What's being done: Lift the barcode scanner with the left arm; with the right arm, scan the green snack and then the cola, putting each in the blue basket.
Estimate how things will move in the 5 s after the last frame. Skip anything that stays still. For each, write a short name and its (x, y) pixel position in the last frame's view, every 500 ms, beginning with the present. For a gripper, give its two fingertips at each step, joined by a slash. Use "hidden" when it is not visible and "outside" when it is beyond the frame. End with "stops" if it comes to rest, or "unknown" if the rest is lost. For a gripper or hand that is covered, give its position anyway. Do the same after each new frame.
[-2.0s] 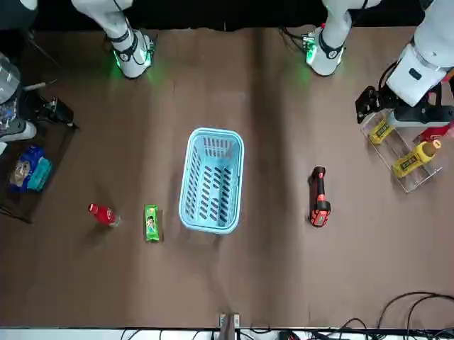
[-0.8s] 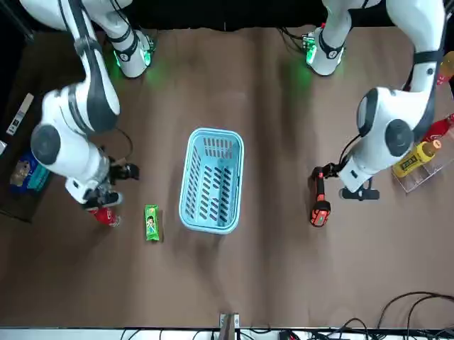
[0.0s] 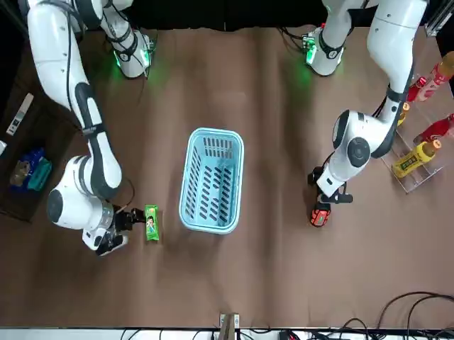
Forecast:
green snack packet: (152, 222) (152, 222) (151, 223) (151, 223) (147, 215) (146, 199) (173, 176) (208, 165) (212, 166) (216, 168) (212, 172)
red and black barcode scanner: (320, 197) (320, 197) (321, 197) (324, 198) (324, 188) (315, 165) (286, 134) (258, 115) (249, 120) (241, 126) (243, 130)
left gripper: (148, 222)/(145, 212) (150, 226)/(147, 216) (150, 224)/(149, 219) (150, 223)/(149, 220) (146, 216)/(145, 213) (144, 202)/(143, 198) (171, 179)/(171, 175) (206, 169)/(206, 165) (210, 170)/(210, 165) (214, 171)/(214, 166) (211, 173)/(211, 169)
right gripper: (309, 184)/(316, 173) (313, 188)/(323, 181) (315, 188)/(324, 185) (318, 188)/(326, 186) (317, 177)/(325, 173) (308, 154)/(315, 147) (280, 124)/(284, 116) (252, 107)/(255, 99) (243, 112)/(246, 104) (234, 117)/(237, 109) (236, 122)/(239, 114)

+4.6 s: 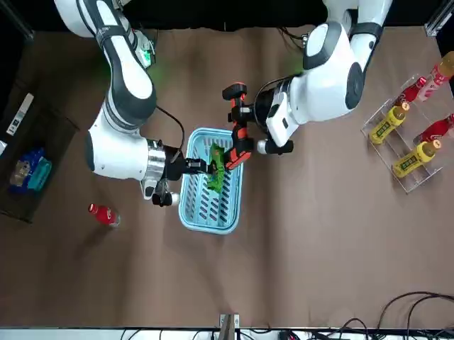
green snack packet: (216, 168) (211, 172) (208, 178) (209, 193) (201, 206) stops
red and black barcode scanner: (239, 127) (244, 131) (255, 139) (297, 167) (312, 185) (317, 193) stops
left gripper: (214, 171)/(214, 166) (210, 174)/(210, 170) (207, 179)/(207, 175) (213, 189)/(212, 182) (198, 188)/(196, 178) (156, 191)/(154, 183) (107, 206)/(104, 197) (100, 212)/(97, 204) stops
right gripper: (233, 118)/(235, 110) (237, 123)/(240, 115) (248, 131)/(252, 124) (290, 159)/(297, 152) (306, 177)/(314, 173) (312, 185)/(321, 181) stops

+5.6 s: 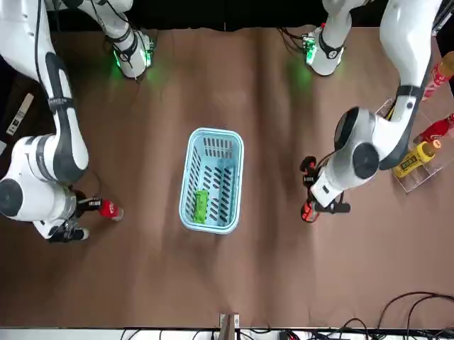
red cola bottle: (107, 208) (148, 177) (168, 149) (177, 144) (186, 139) (190, 137) (189, 137) (190, 137) (191, 138) (196, 144) (202, 156)
red and black barcode scanner: (310, 190) (277, 158) (242, 123) (231, 114) (221, 106) (217, 106) (219, 110) (223, 119) (231, 131) (272, 162) (309, 185)
left gripper: (101, 207)/(100, 201) (140, 176)/(140, 170) (158, 148)/(157, 141) (166, 143)/(167, 135) (173, 139)/(176, 129) (176, 137)/(179, 127) (175, 138)/(179, 128) (175, 138)/(179, 128) (176, 138)/(180, 128) (185, 141)/(190, 134) (198, 151)/(204, 145)
right gripper: (305, 182)/(312, 176) (273, 154)/(275, 147) (238, 123)/(238, 115) (228, 115)/(229, 107) (218, 107)/(219, 100) (214, 106)/(216, 99) (216, 110)/(218, 103) (219, 117)/(222, 110) (228, 127)/(230, 120) (268, 157)/(273, 151) (305, 181)/(311, 175)

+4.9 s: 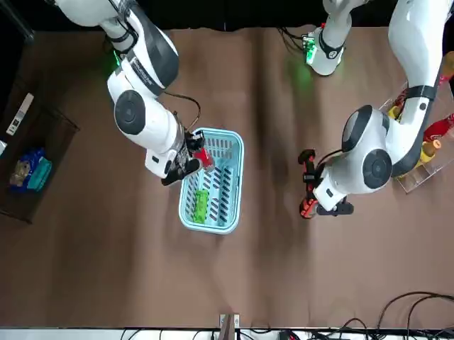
red cola bottle: (202, 156) hidden hidden hidden hidden hidden (219, 172) stops
red and black barcode scanner: (309, 184) (314, 189) (319, 194) stops
left gripper: (196, 150)/(203, 144) (207, 155)/(214, 150) (216, 159)/(224, 155) (216, 162)/(227, 157) (215, 164)/(229, 159) (212, 166)/(228, 160) (198, 173)/(209, 166) (153, 190)/(156, 176) (99, 189)/(99, 173) (85, 171)/(85, 155) (78, 150)/(78, 134)
right gripper: (304, 180)/(310, 174) (310, 187)/(317, 182) (314, 193)/(324, 188) (313, 194)/(326, 188) (316, 199)/(328, 191) (332, 193)/(338, 183) (357, 163)/(355, 148) (359, 136)/(357, 120) (360, 135)/(358, 118) (358, 133)/(356, 115) (355, 130)/(354, 113)

